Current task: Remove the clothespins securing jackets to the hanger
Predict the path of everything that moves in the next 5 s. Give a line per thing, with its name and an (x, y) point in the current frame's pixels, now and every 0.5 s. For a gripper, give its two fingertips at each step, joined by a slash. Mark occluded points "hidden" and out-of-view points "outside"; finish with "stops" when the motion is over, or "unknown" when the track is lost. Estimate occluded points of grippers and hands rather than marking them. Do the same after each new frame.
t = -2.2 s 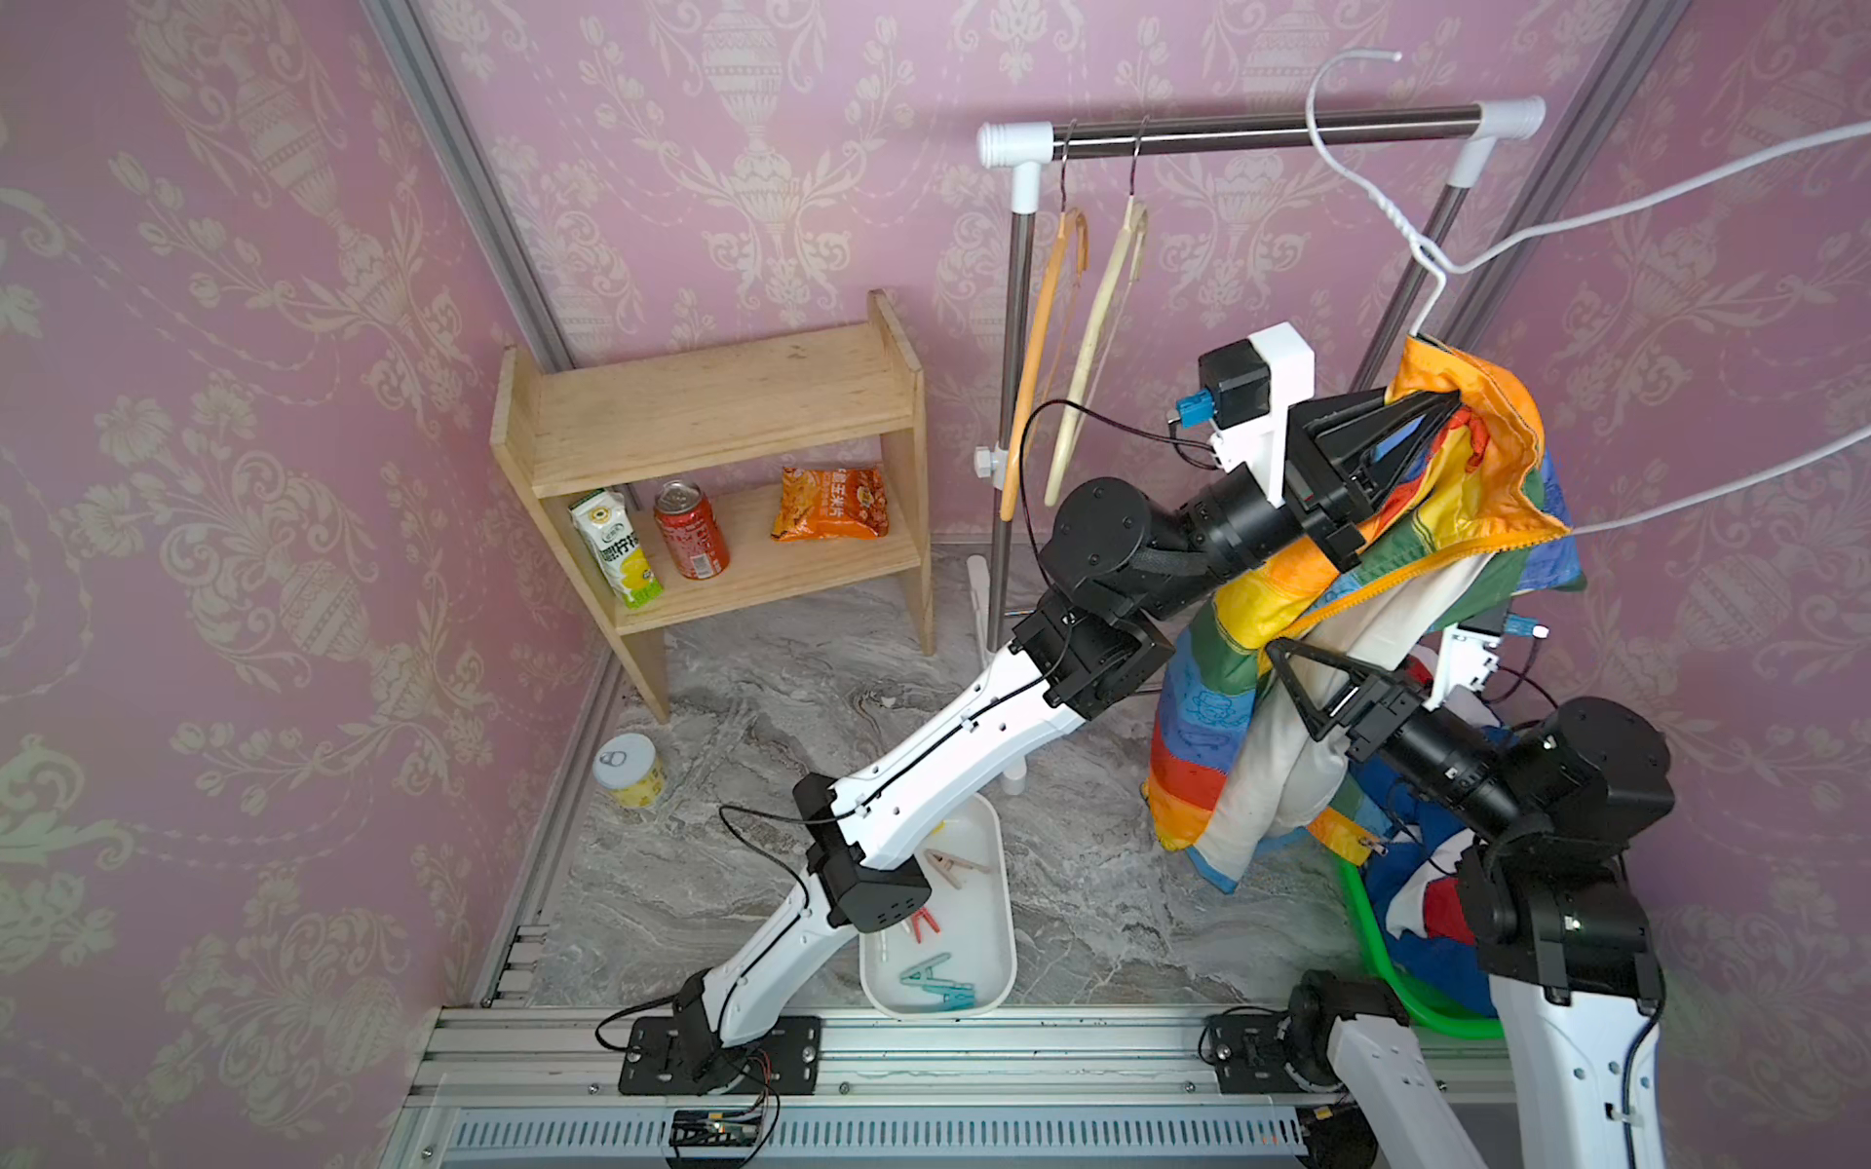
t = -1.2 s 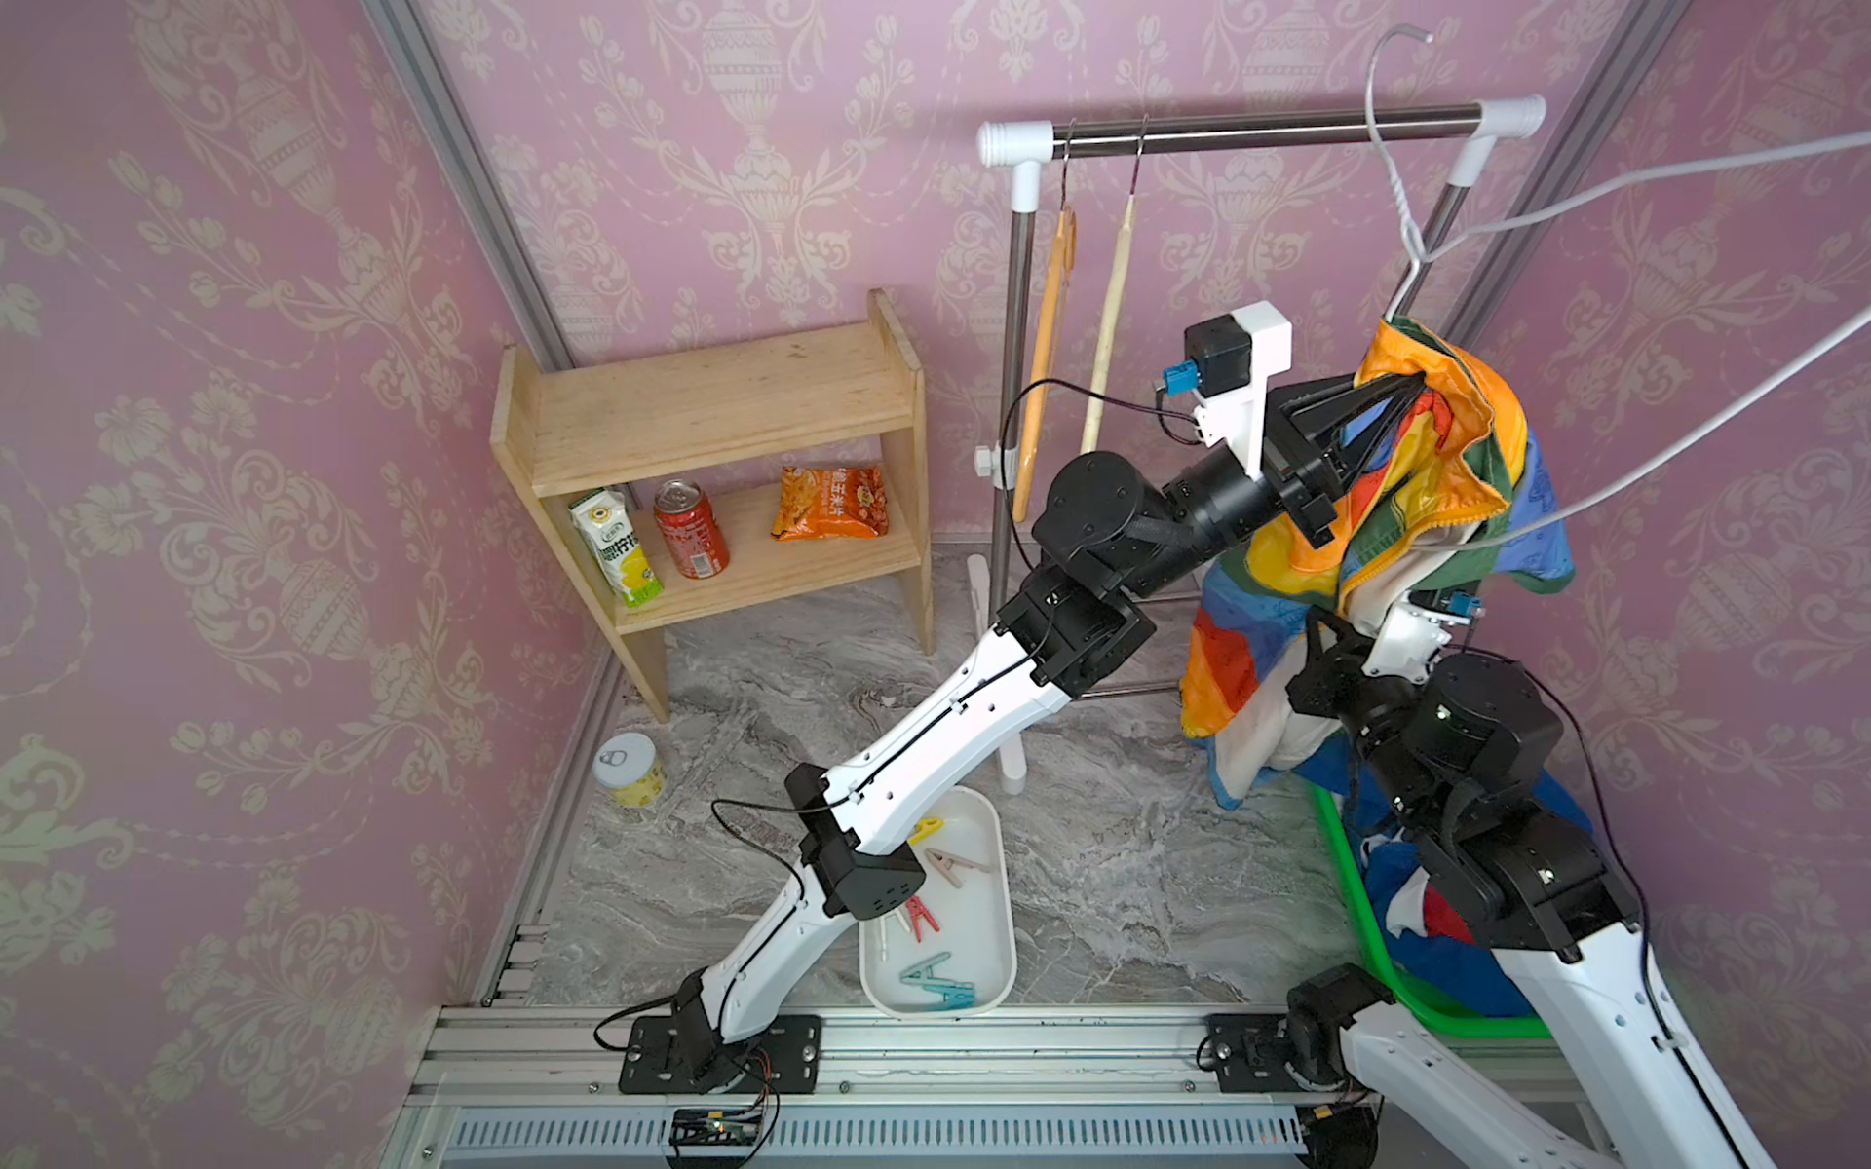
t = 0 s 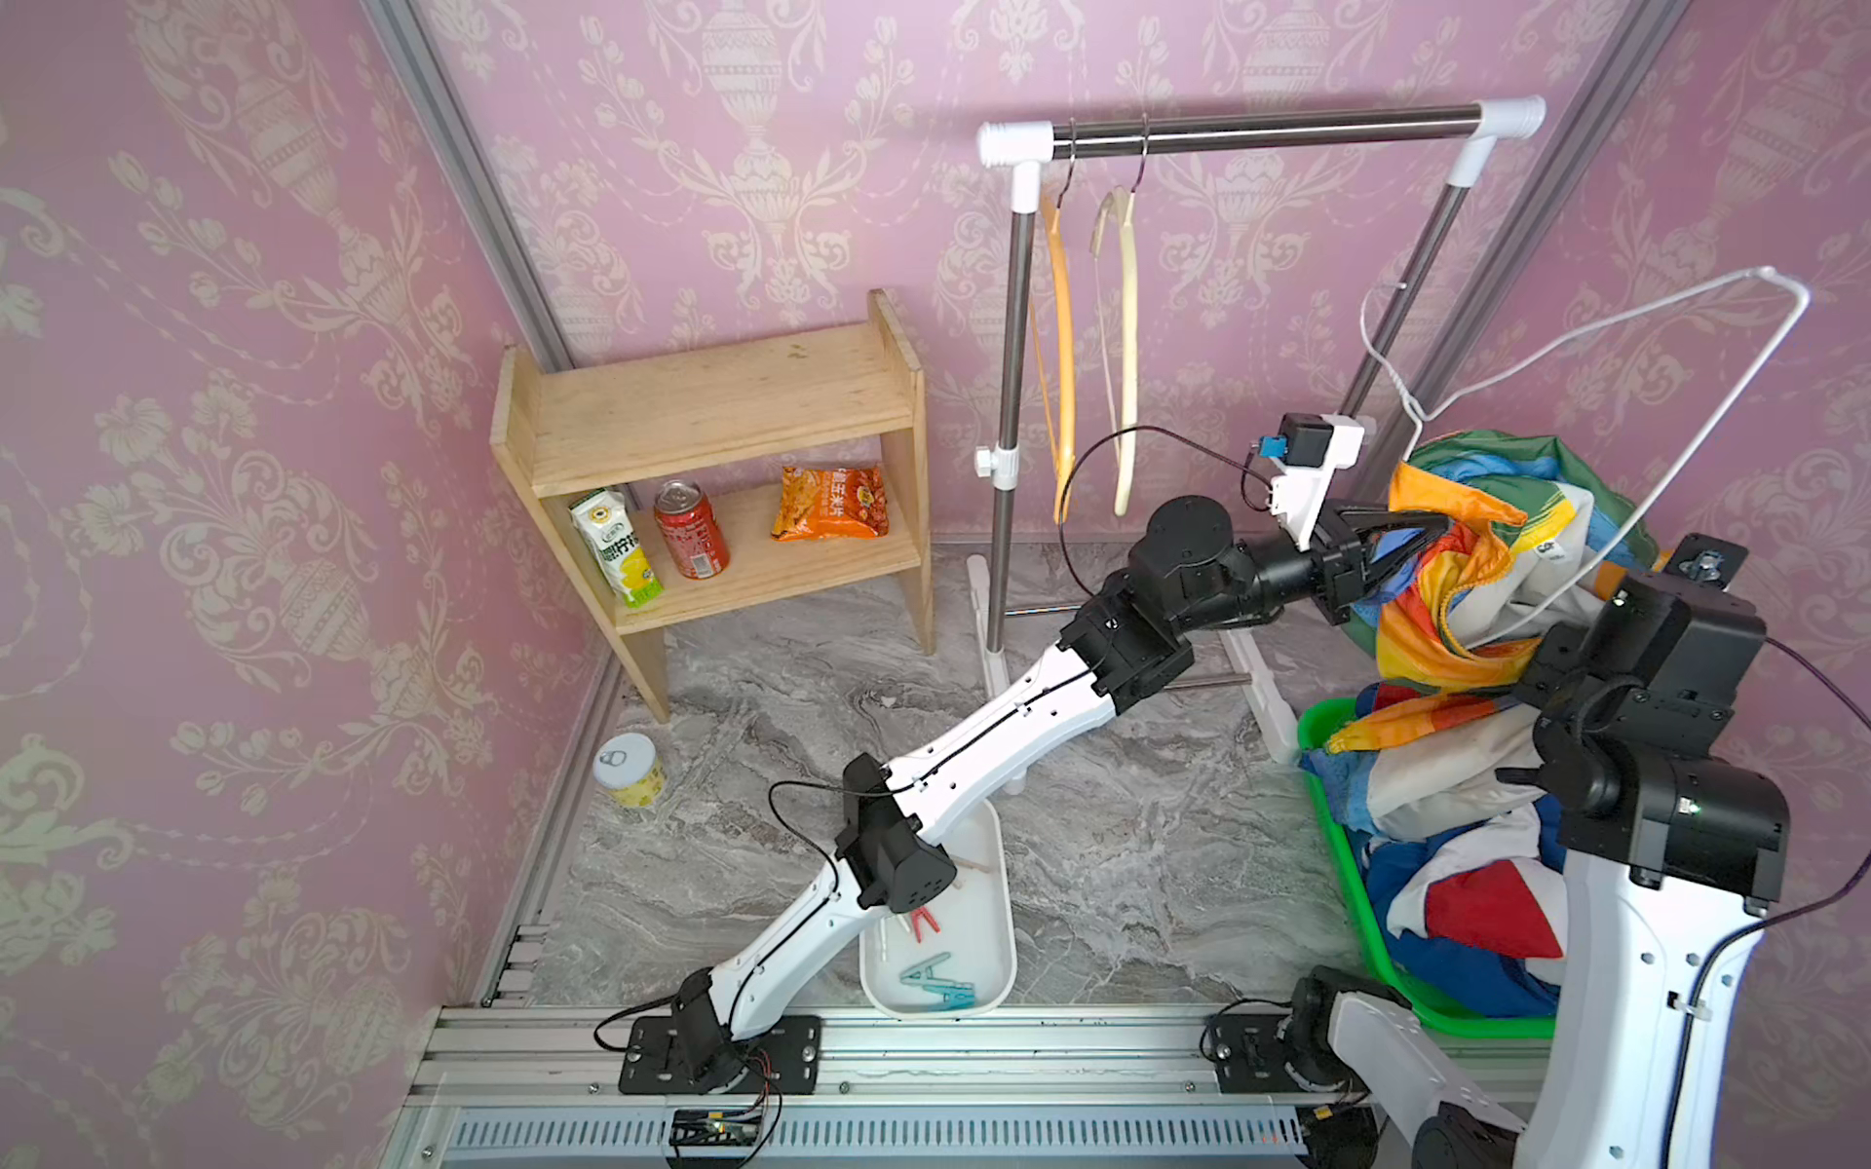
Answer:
rainbow jacket: (1473, 620) (1445, 660) (1390, 712) (1389, 711) (1403, 729) (1414, 748) (1422, 765) (1418, 775) (1403, 784) (1389, 793) (1375, 800)
white wire hanger: (1573, 438) (1535, 458) (1466, 490) (1427, 482) (1432, 477) (1460, 508) (1479, 535) (1493, 552) (1520, 559) (1548, 566) (1582, 555)
robot's left gripper: (1436, 514)/(1441, 518) (1423, 562)/(1427, 565) (1406, 600)/(1410, 602) (1383, 584)/(1388, 586) (1385, 579)/(1389, 581) (1387, 611)/(1391, 614) (1412, 649)/(1416, 653) (1413, 650)/(1417, 654) (1419, 648)/(1423, 652) (1402, 654)/(1421, 676) (1405, 667)/(1406, 668)
robot's right gripper: (1625, 649)/(1631, 652) (1506, 757)/(1511, 759) (1435, 771)/(1438, 773) (1423, 762)/(1510, 823) (1469, 608)/(1554, 671) (1504, 458)/(1550, 513) (1438, 463)/(1456, 494) (1453, 492)/(1481, 535) (1444, 497)/(1446, 503) (1489, 500)/(1490, 501) (1551, 484)/(1552, 485)

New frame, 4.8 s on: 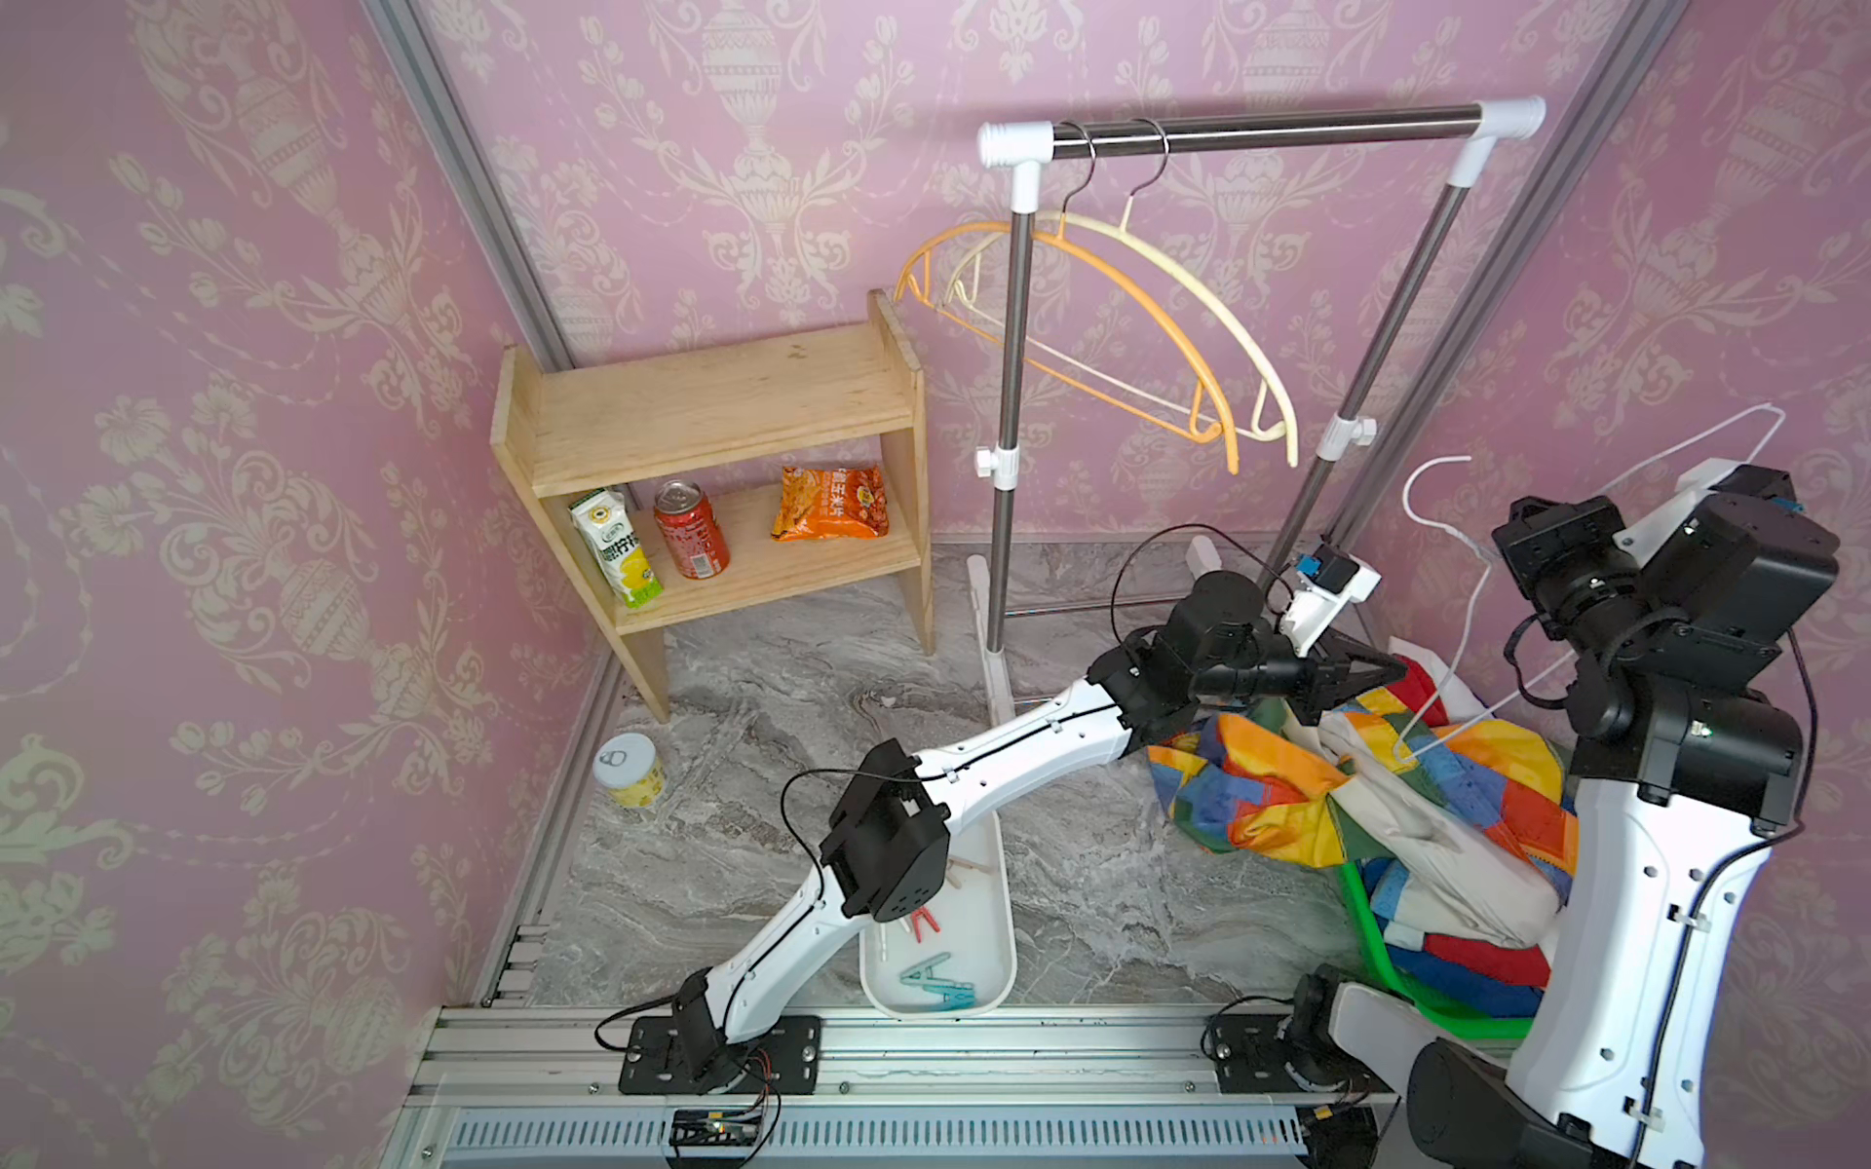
white wire hanger: (1564, 570) (1608, 532) (1532, 504) (1464, 481) (1432, 474) (1411, 444) (1421, 352) (1427, 326) (1420, 345) (1406, 336) (1401, 319)
robot's left gripper: (1403, 669)/(1405, 670) (1366, 653)/(1387, 676) (1314, 601)/(1355, 652) (1302, 631)/(1328, 660) (1317, 646)/(1320, 649) (1268, 605)/(1270, 608) (1253, 539)/(1255, 543) (1266, 529)/(1269, 532) (1255, 555)/(1258, 558) (1236, 543)/(1239, 547) (1231, 536)/(1234, 539)
robot's right gripper: (1522, 496)/(1523, 498) (1556, 449)/(1557, 451) (1453, 412)/(1453, 413) (1448, 400)/(1448, 402) (1450, 383)/(1442, 426) (1428, 548)/(1472, 612) (1268, 783)/(1297, 855) (1184, 787)/(1232, 852) (1155, 766)/(1203, 827) (1153, 775)/(1182, 812) (1216, 728)/(1217, 730)

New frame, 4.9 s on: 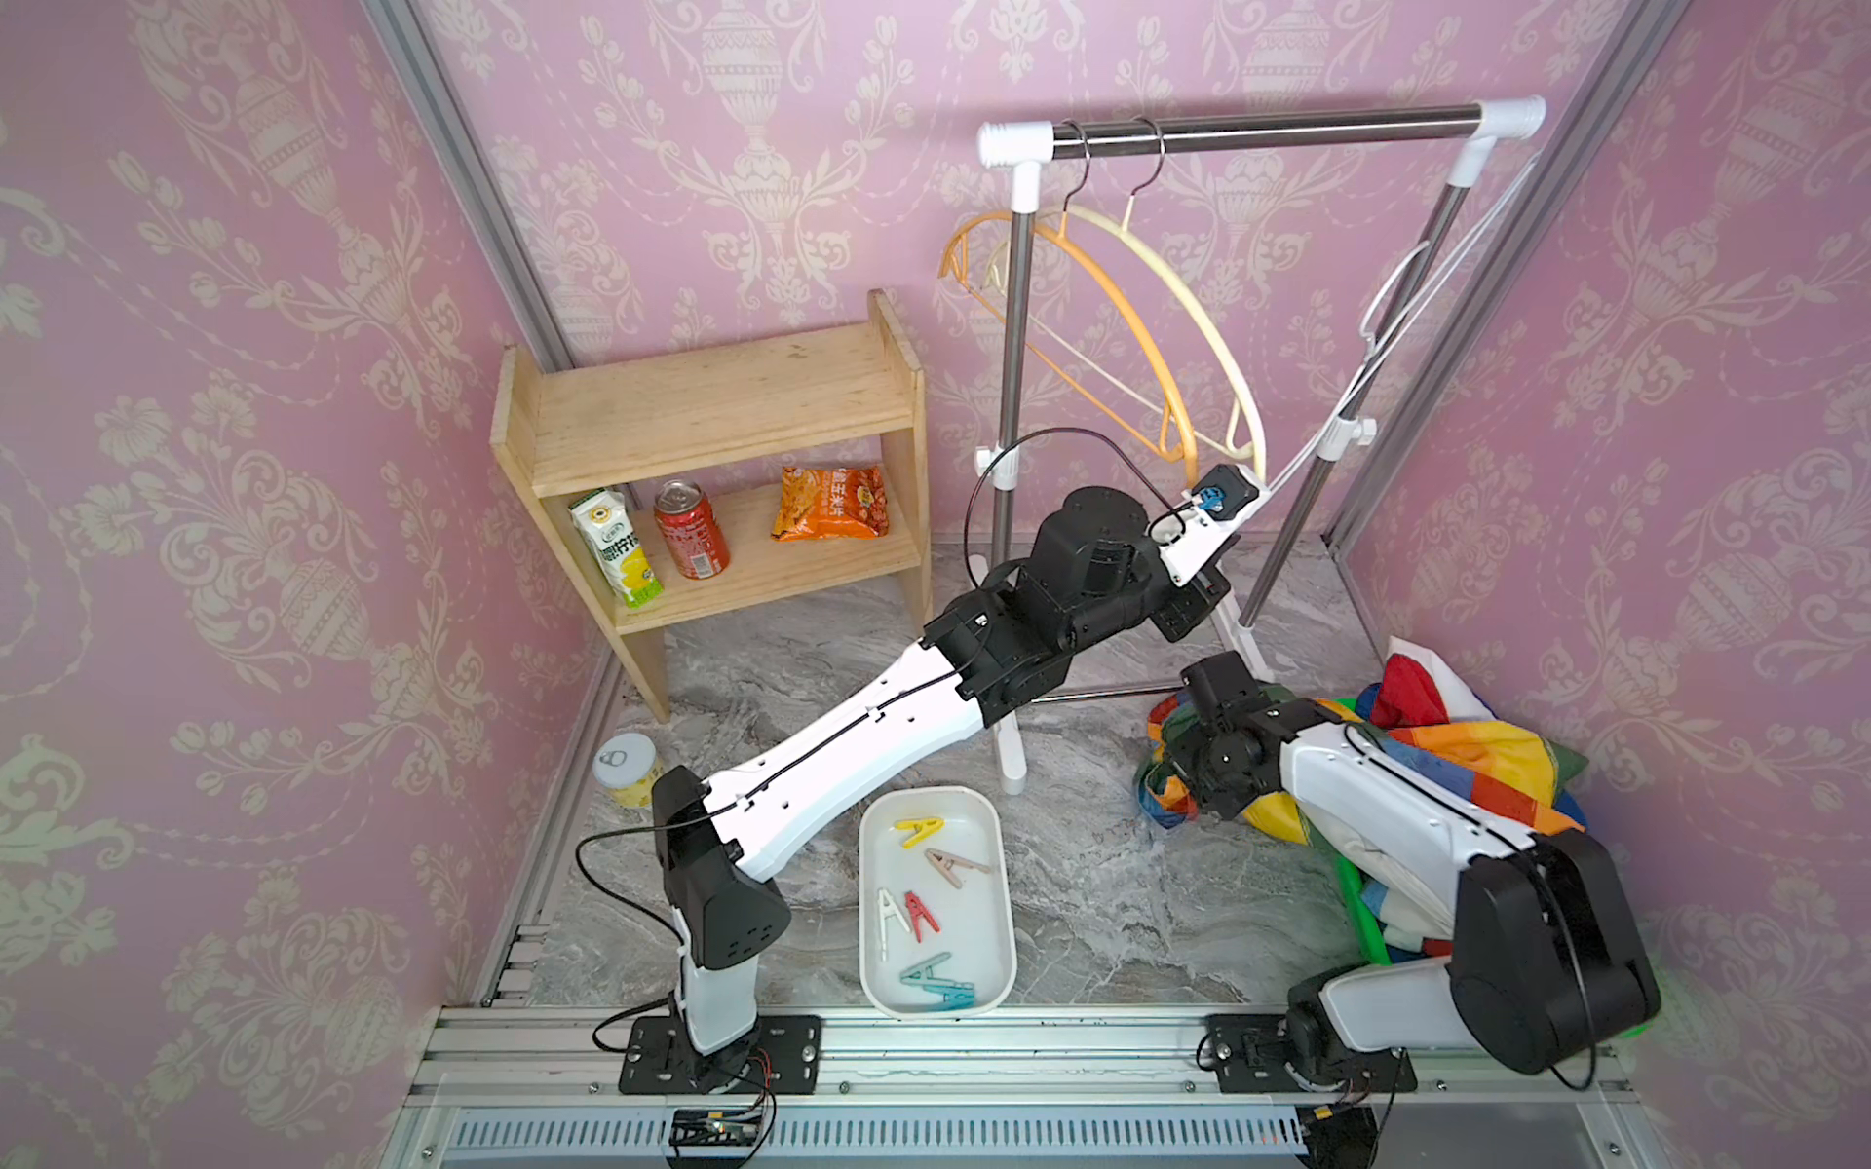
rainbow jacket: (1386, 795) (1485, 810) (1477, 806) (1470, 806) (1470, 818) stops
white wire hanger: (1394, 324) (1430, 298) (1417, 308) (1404, 318) (1411, 327) (1484, 333) (1507, 349) (1498, 355) (1500, 374) (1484, 389) (1441, 399)
robot's left gripper: (1231, 537)/(1234, 540) (1258, 525)/(1260, 529) (1249, 521)/(1252, 524) (1245, 531)/(1248, 534) (1248, 529)/(1251, 532) (1317, 564)/(1320, 567) (1338, 567)/(1342, 570) (1329, 574)/(1333, 576) (1330, 584)/(1333, 587) (1288, 568)/(1369, 650) (1084, 482)/(1178, 546)
robot's right gripper: (1183, 770)/(1184, 772) (1534, 735)/(1536, 737) (1409, 815)/(1410, 817) (1394, 781)/(1402, 805) (1447, 705)/(1474, 780) (1470, 588)/(1505, 630) (1401, 549)/(1432, 575) (1352, 540)/(1385, 553) (1346, 517)/(1347, 518) (1350, 515)/(1351, 515) (1315, 528)/(1316, 528)

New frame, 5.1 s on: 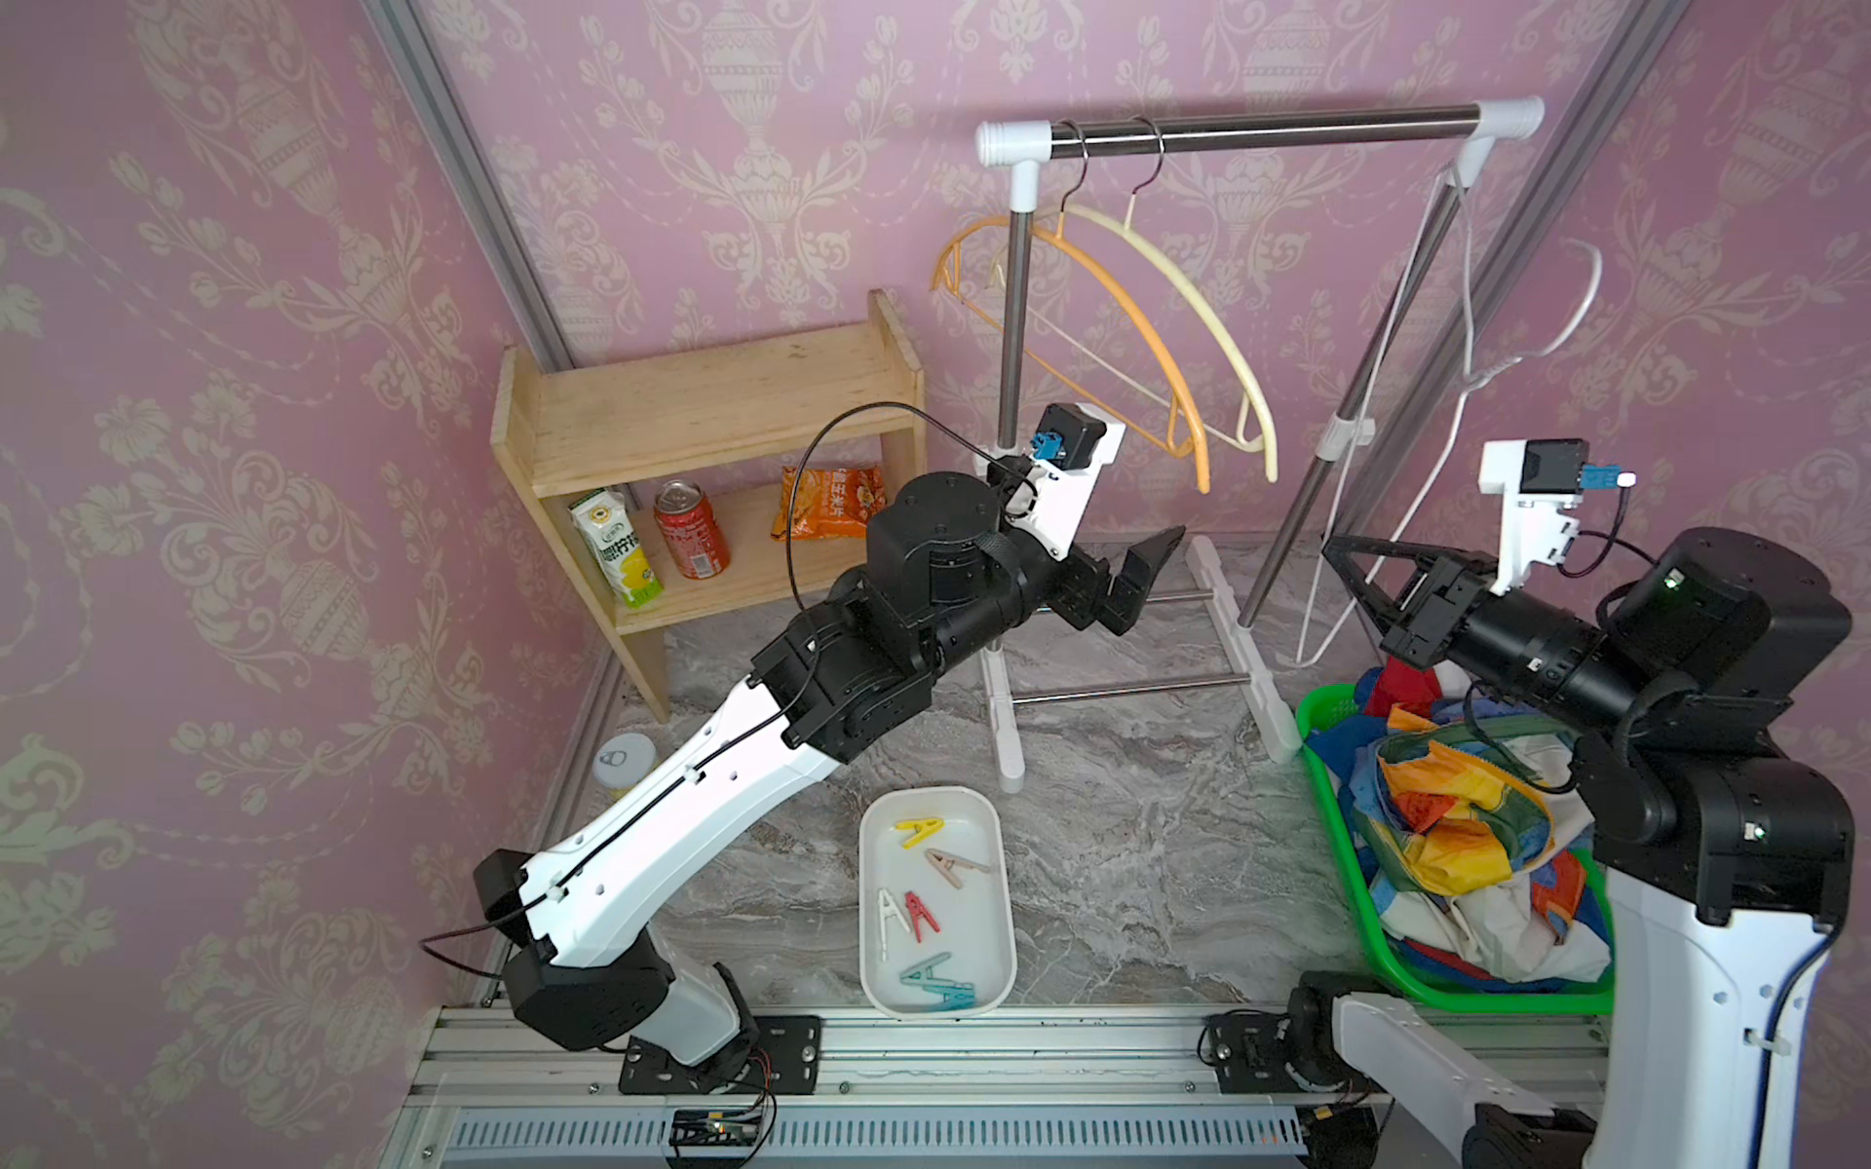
white wire hanger: (1432, 403) (1438, 286) (1418, 359) (1397, 433) (1371, 269) (1286, 251) (1247, 274) (1229, 289) (1278, 283) (1269, 309) (1269, 321)
robot's left gripper: (1084, 471)/(1179, 536) (1055, 488)/(1148, 551) (1026, 453)/(1126, 509) (1033, 456)/(1132, 511) (1020, 457)/(1120, 511) (1002, 461)/(1104, 509) (998, 476)/(1097, 521) (1113, 537)/(1185, 598) (1181, 537)/(1236, 590) (1241, 558)/(1265, 585) (1261, 546)/(1275, 562)
robot's right gripper: (1322, 543)/(1323, 543) (1357, 431)/(1357, 432) (1348, 518)/(1349, 518) (1349, 559)/(1350, 560) (1320, 404)/(1321, 404) (1245, 372)/(1246, 372) (1216, 357)/(1216, 357) (1186, 399)/(1187, 399) (1236, 411)/(1237, 412) (1230, 432)/(1231, 432) (1234, 440)/(1235, 440)

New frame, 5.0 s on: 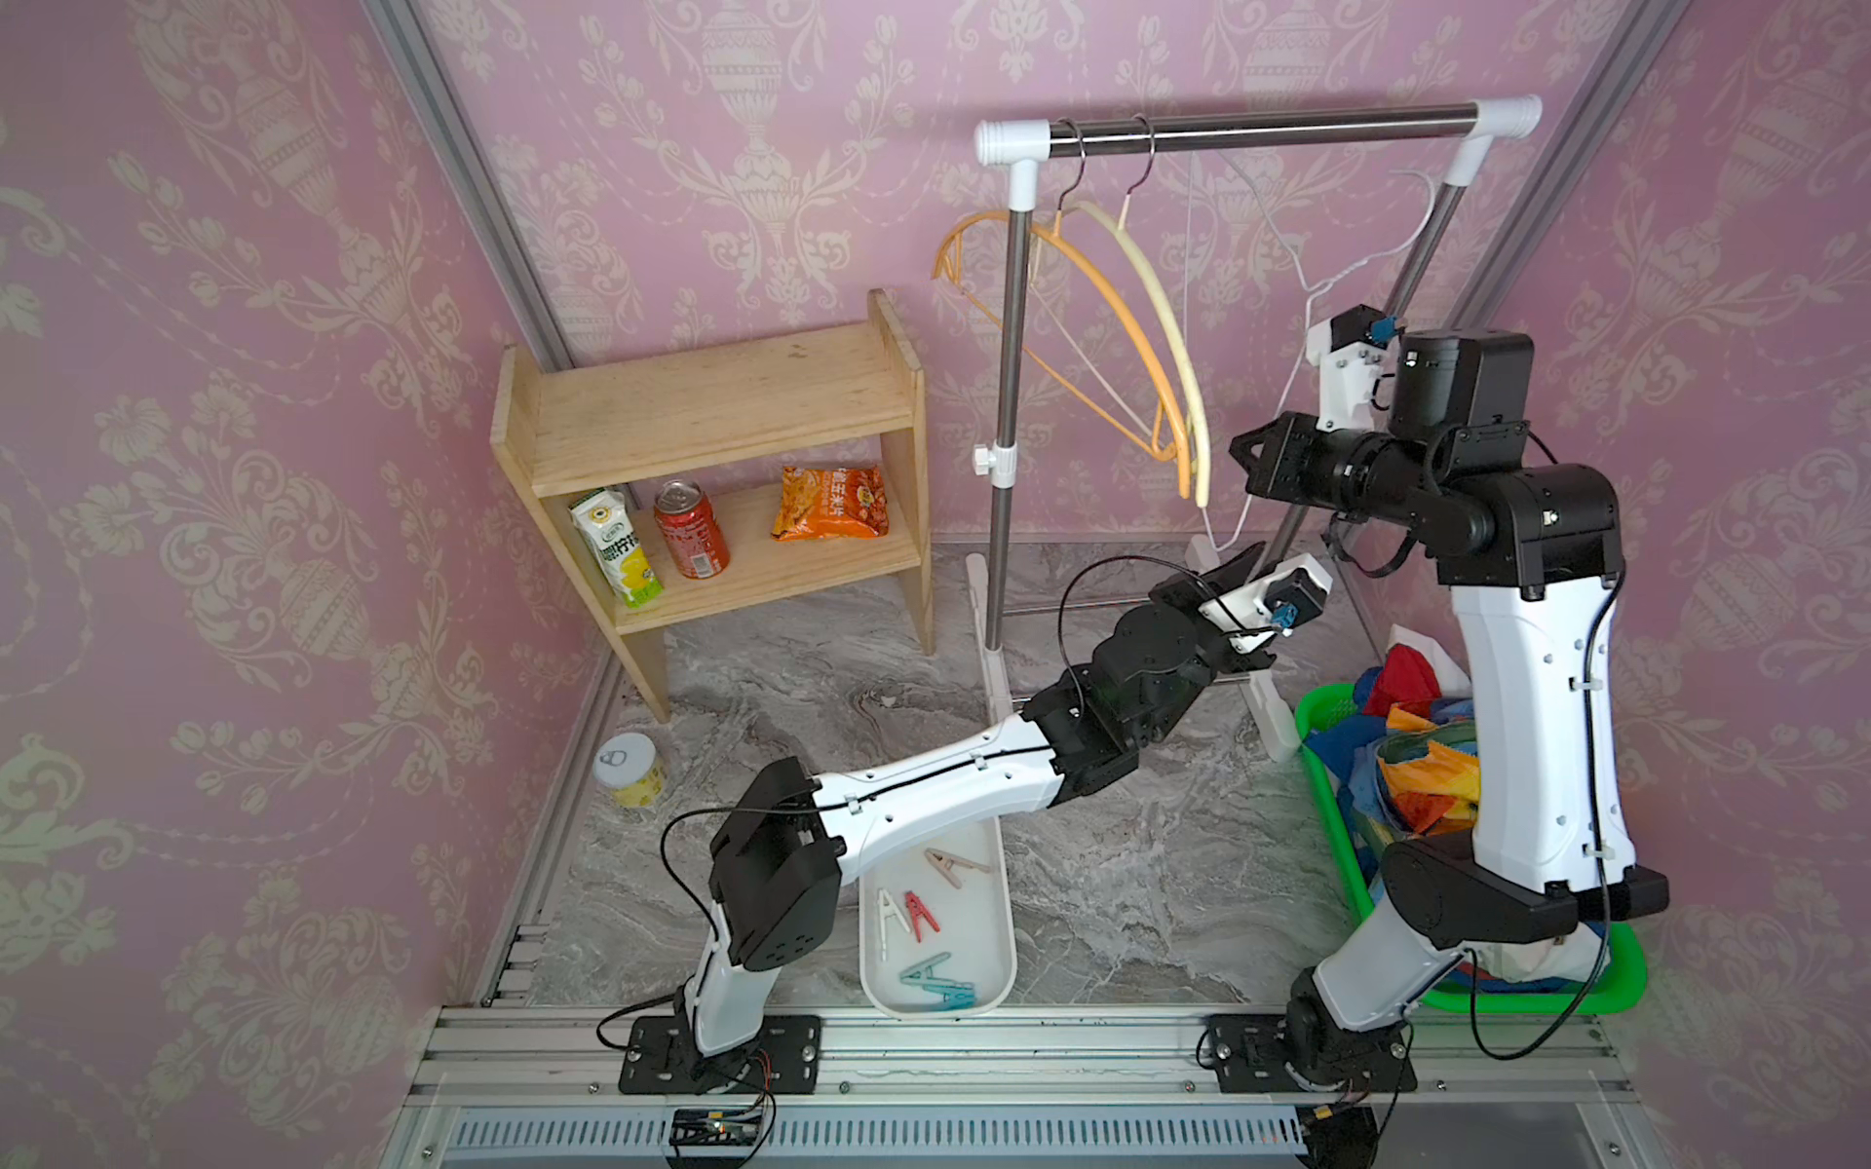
white wire hanger: (1269, 321) (1289, 330) (1283, 333) (1290, 323) (1297, 313) (1290, 306) (1264, 305) (1238, 304) stops
robot's left gripper: (1261, 546)/(1275, 562) (1220, 524)/(1254, 556) (1229, 525)/(1255, 551) (1235, 512)/(1238, 515) (1234, 485)/(1237, 487) (1216, 389)/(1220, 390) (1191, 424)/(1195, 425) (1153, 454)/(1177, 462) (1095, 528)/(1178, 577) (844, 596)/(932, 612) (715, 706)/(787, 694)
robot's right gripper: (1234, 440)/(1235, 440) (1246, 440)/(1247, 440) (1240, 446)/(1241, 446) (1245, 442)/(1246, 443) (1225, 441)/(1296, 462) (1340, 512)/(1427, 528) (1314, 537)/(1400, 556) (1310, 542)/(1396, 563) (1288, 537)/(1374, 558) (1233, 625)/(1314, 646) (1223, 657)/(1308, 673)

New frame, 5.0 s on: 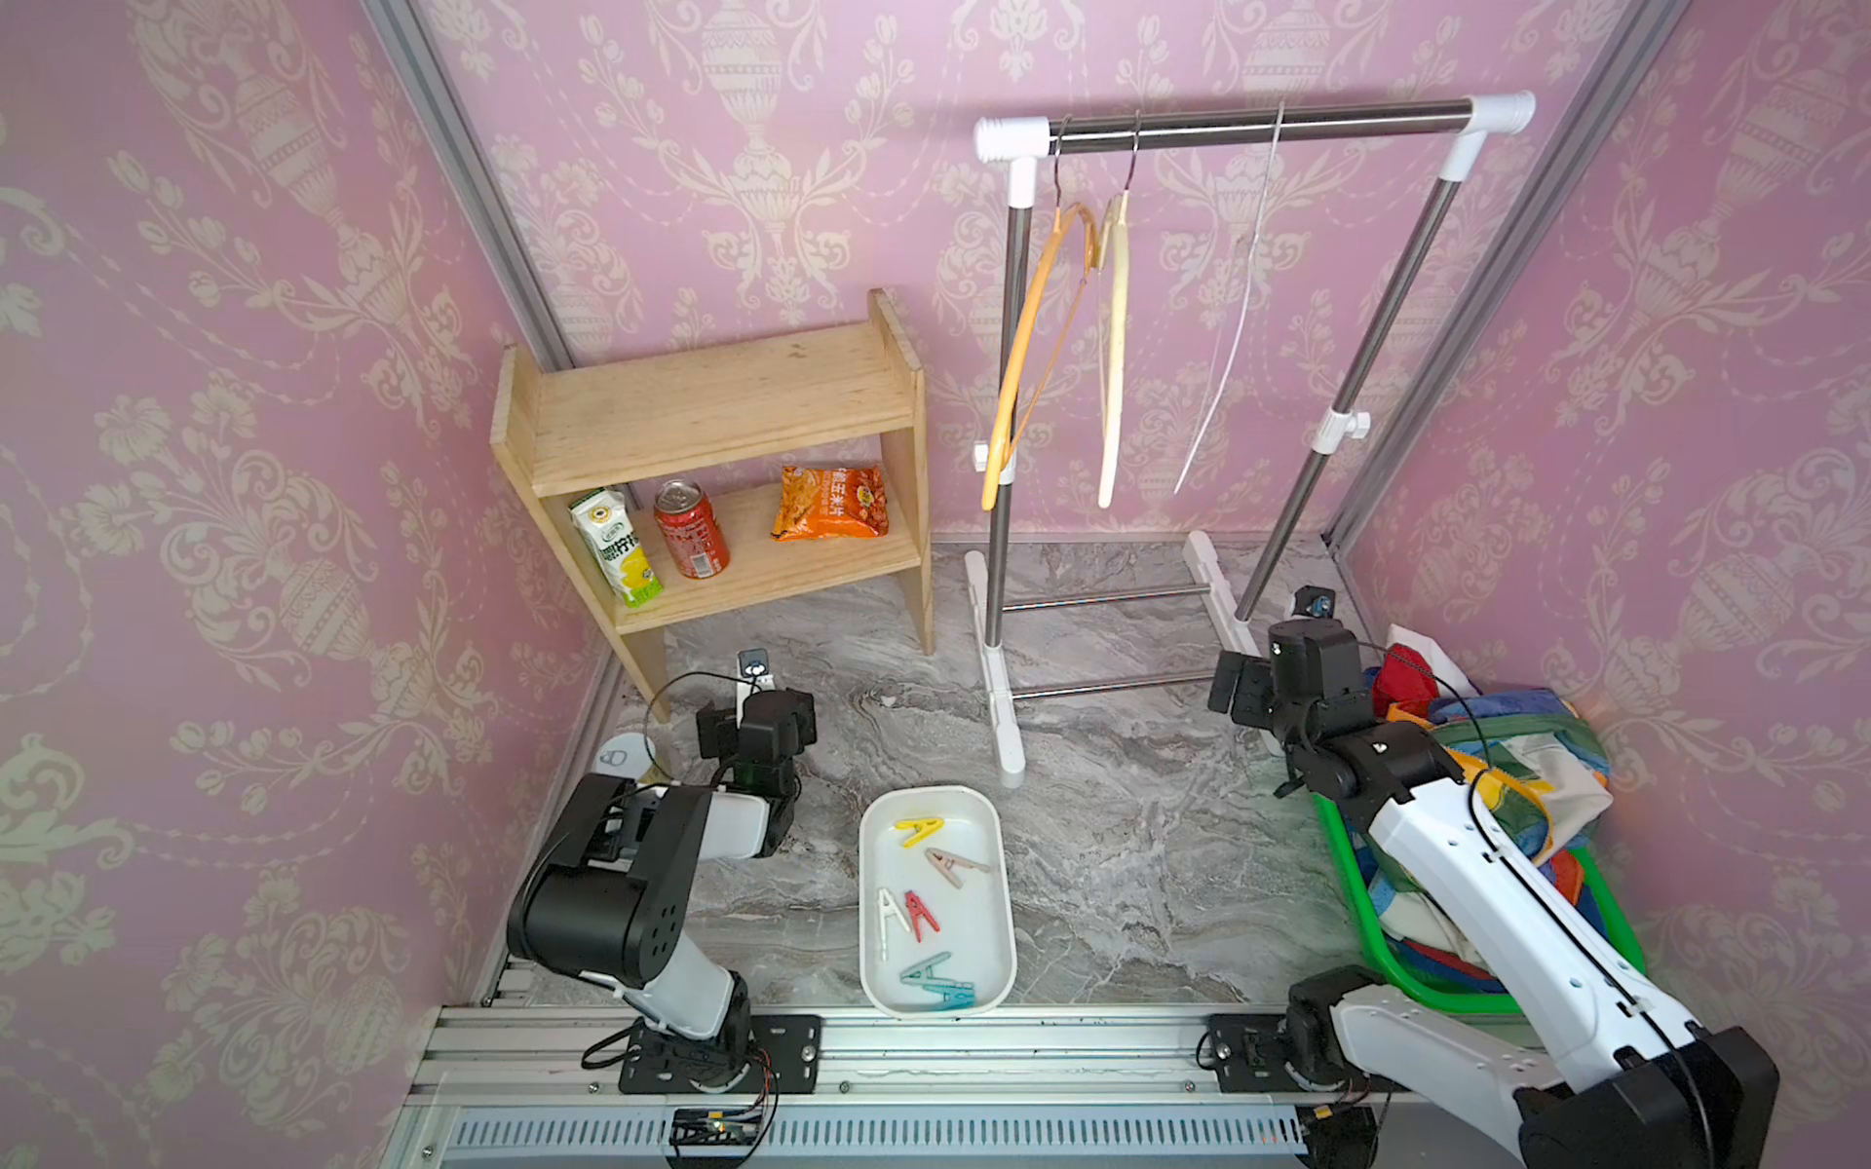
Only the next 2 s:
robot's right gripper: (1223, 657)/(1308, 673) (1239, 687)/(1325, 702) (1207, 661)/(1288, 666) (1195, 682)/(1269, 683) (1194, 687)/(1263, 689)

